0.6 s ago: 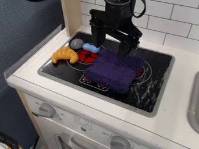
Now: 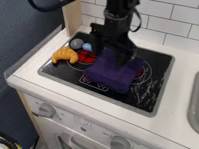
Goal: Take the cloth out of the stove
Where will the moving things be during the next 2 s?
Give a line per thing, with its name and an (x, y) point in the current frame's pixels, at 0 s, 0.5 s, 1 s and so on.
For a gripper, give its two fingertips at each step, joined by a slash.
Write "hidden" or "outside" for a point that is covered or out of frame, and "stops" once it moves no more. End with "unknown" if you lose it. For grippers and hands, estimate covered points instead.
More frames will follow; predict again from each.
purple cloth: (114, 70) (116, 70) (120, 69) (149, 64) (171, 63)
black robot gripper: (96, 55)/(119, 67) (95, 63)/(114, 75) (99, 65)/(118, 76) (127, 58)/(146, 70) (151, 55)/(169, 67)

